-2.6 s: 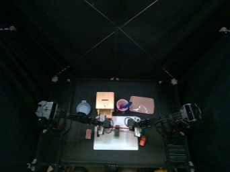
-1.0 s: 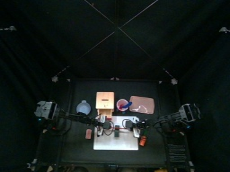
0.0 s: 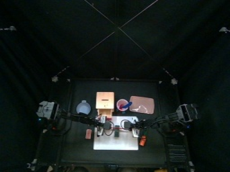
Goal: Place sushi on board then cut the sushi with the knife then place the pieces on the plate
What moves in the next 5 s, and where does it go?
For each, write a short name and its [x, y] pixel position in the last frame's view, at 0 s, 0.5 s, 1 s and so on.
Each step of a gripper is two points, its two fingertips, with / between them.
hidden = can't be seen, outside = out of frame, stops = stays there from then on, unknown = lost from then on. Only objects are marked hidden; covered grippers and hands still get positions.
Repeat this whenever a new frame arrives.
red plastic knife: [118, 129] [118, 130] [118, 130] [118, 131] [118, 131] [117, 132] [117, 132] [118, 133] [118, 135] stops
left gripper: [111, 129]/[111, 128] [110, 130]/[110, 129] [110, 130]/[110, 129] [110, 131]/[110, 130] [110, 131]/[110, 130] [110, 132]/[110, 131] [109, 132]/[109, 131] [109, 133]/[109, 132] [109, 135]/[109, 133] stops
right gripper: [125, 128]/[125, 130] [126, 129]/[126, 131] [126, 130]/[126, 131] [126, 130]/[126, 132] [126, 131]/[126, 132] [125, 131]/[125, 133] [125, 131]/[125, 133] [126, 133]/[126, 134] [125, 134]/[125, 136] stops

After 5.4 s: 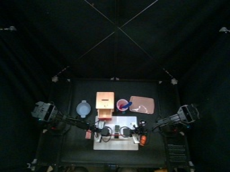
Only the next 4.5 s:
red plastic knife: [117, 135] [117, 135] [117, 135] [117, 135] [116, 135] [117, 131] [116, 129] [116, 129] [117, 128] [119, 128]
left gripper: [109, 135]/[109, 134] [109, 135]/[109, 134] [109, 135]/[109, 134] [109, 136]/[109, 134] [109, 135]/[109, 134] [109, 132]/[109, 131] [109, 129]/[109, 128] [109, 129]/[109, 128] [109, 128]/[109, 126] [110, 129]/[112, 121]
right gripper: [125, 134]/[125, 136] [125, 134]/[125, 136] [125, 134]/[125, 136] [124, 135]/[124, 137] [123, 135]/[123, 136] [124, 131]/[124, 133] [124, 129]/[124, 130] [124, 129]/[124, 130] [124, 127]/[124, 129] [126, 127]/[126, 129]

